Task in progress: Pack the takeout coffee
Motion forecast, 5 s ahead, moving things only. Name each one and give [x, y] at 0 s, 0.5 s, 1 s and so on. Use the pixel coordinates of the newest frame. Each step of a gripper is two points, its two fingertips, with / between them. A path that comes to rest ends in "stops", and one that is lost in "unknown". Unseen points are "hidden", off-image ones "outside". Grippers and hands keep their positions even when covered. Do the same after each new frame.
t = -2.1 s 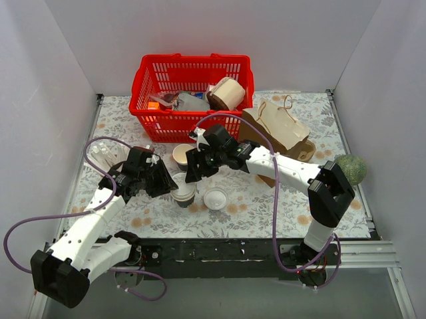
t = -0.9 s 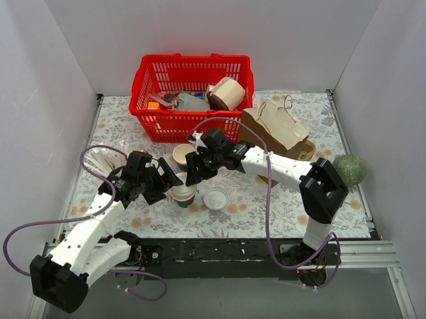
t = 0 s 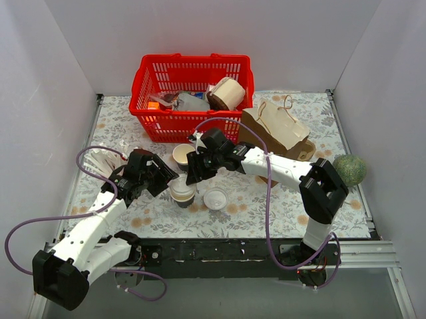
robot's left gripper: [167, 185]/[177, 175] [169, 183]/[174, 178] [167, 184]/[172, 180] [167, 191]/[174, 184] [163, 193]/[177, 183] [166, 193]/[178, 184] [167, 193]/[177, 185] [167, 192]/[177, 185] [164, 195]/[180, 182] [167, 190]/[184, 177] [168, 187]/[181, 178]

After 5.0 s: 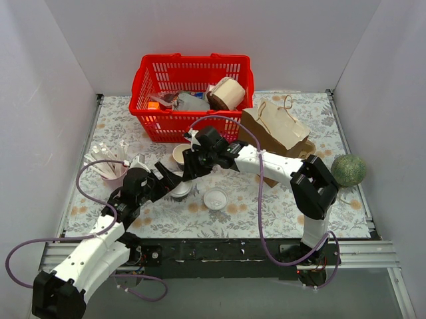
black paper coffee cup: [180, 188] [180, 187] [182, 186] [183, 186] [183, 186] [184, 185] [185, 185] [188, 185] stops
white plastic lid: [180, 184] [180, 183] [183, 182] [183, 182] [182, 181] [182, 181] [184, 181] [187, 181] stops
robot's left gripper: [168, 187]/[182, 178] [170, 186]/[177, 181] [171, 187]/[181, 179] [170, 184]/[180, 174] [164, 179]/[179, 166] [171, 174]/[185, 164] [174, 175]/[185, 167] [176, 183]/[183, 178] [179, 186]/[186, 179] [176, 184]/[187, 174] [175, 182]/[186, 173]
robot's right gripper: [183, 180]/[189, 177] [182, 179]/[188, 176] [182, 177]/[190, 174] [183, 173]/[195, 169] [191, 187]/[204, 185] [187, 185]/[198, 185] [186, 182]/[195, 182] [188, 179]/[197, 178] [188, 174]/[196, 172] [189, 174]/[199, 170] [189, 174]/[200, 171]

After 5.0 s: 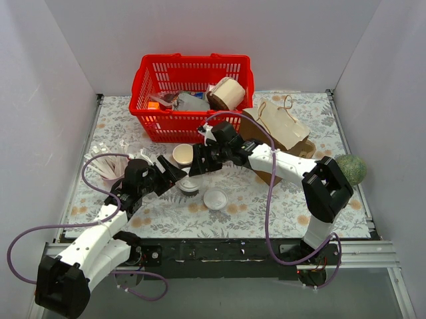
black paper coffee cup: [189, 184] [189, 183] [189, 183] [189, 181] [189, 180] [190, 177] [190, 175] [190, 175] [191, 175] [194, 179] [199, 183]
robot's left gripper: [175, 182]/[186, 173] [178, 181]/[187, 174] [175, 184]/[184, 176] [177, 183]/[184, 176] [178, 182]/[183, 176] [172, 183]/[185, 171] [174, 174]/[187, 164] [176, 167]/[189, 159] [182, 163]/[192, 159] [184, 169]/[189, 166] [183, 176]/[190, 172]

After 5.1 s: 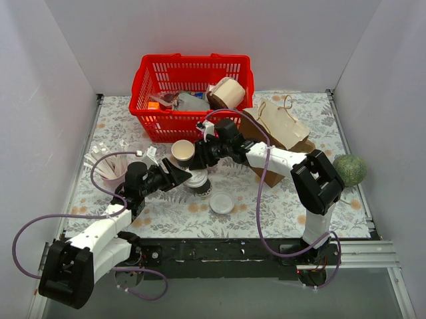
black paper coffee cup: [200, 184] [211, 187] [212, 187] [210, 186] [211, 189] [215, 191] [216, 186] [207, 187] [192, 195] [183, 198] [190, 197]
white plastic lid: [196, 177] [202, 185] [203, 187] [203, 187] [208, 178] [232, 165] [245, 165] [247, 169] [248, 172] stops
second white plastic lid: [222, 203] [235, 207] stops
robot's left gripper: [183, 178]/[191, 174] [183, 180]/[191, 176] [188, 184]/[196, 179] [193, 185]/[201, 183] [183, 182]/[195, 175] [202, 198]/[213, 192] [212, 195]/[221, 190] [214, 186]/[215, 186] [196, 200]/[197, 199] [189, 204]/[191, 204] [184, 198]/[205, 201]
robot's right gripper: [190, 167]/[194, 165] [195, 174]/[199, 172] [198, 172]/[198, 172] [196, 172]/[196, 172] [199, 168]/[199, 168] [239, 148]/[239, 148] [247, 151]/[247, 151] [247, 154]/[247, 154] [247, 159]/[247, 159] stops

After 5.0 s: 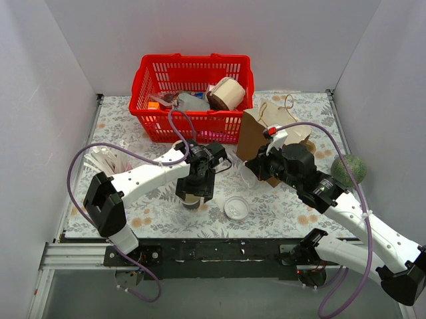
white plastic lid: [248, 174] [239, 175] [211, 183] [199, 186] [191, 189] [192, 192] stops
robot's left gripper: [184, 199]/[203, 201] [187, 176]/[215, 174] [166, 176]/[187, 164] [164, 184]/[181, 171] [169, 190]/[184, 176] [172, 194]/[187, 180] [172, 196]/[187, 182] [176, 200]/[191, 187] [179, 200]/[192, 188] [178, 201]/[191, 189] [175, 202]/[188, 190]
robot's right gripper: [247, 162]/[247, 162] [239, 162]/[239, 162] [198, 173]/[198, 173] [187, 171]/[187, 171] [187, 174]/[187, 174] [188, 179]/[192, 178] [189, 180]/[196, 179] [191, 184]/[198, 182] [187, 183]/[194, 181] stops

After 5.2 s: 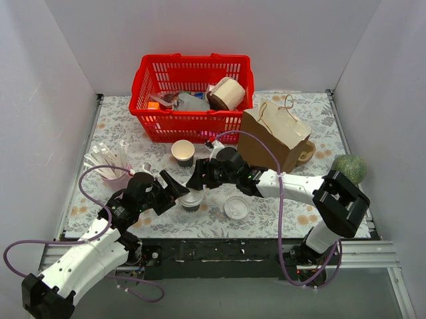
black paper coffee cup: [191, 199] [191, 199] [191, 199] [190, 199] [190, 198] [190, 198] [190, 196] [190, 196] [190, 195] [189, 192] [189, 190]
white plastic lid: [191, 195] [191, 194] [190, 194] [190, 193] [189, 194] [189, 193] [188, 192] [189, 192] [188, 191] [188, 188] [188, 185]
robot's left gripper: [175, 202]/[188, 189] [174, 202]/[187, 189] [173, 200]/[186, 187] [174, 199]/[187, 187] [175, 197]/[187, 185] [177, 196]/[188, 185] [177, 195]/[188, 185] [177, 196]/[187, 186] [173, 196]/[184, 185] [175, 191]/[181, 184] [174, 196]/[184, 184]
robot's right gripper: [187, 184]/[199, 181] [187, 179]/[203, 176] [196, 188]/[210, 185] [195, 194]/[206, 192] [194, 195]/[202, 194] [193, 193]/[201, 192] [191, 191]/[201, 189] [194, 192]/[204, 190] [190, 189]/[202, 187] [190, 187]/[201, 185] [192, 185]/[203, 184]

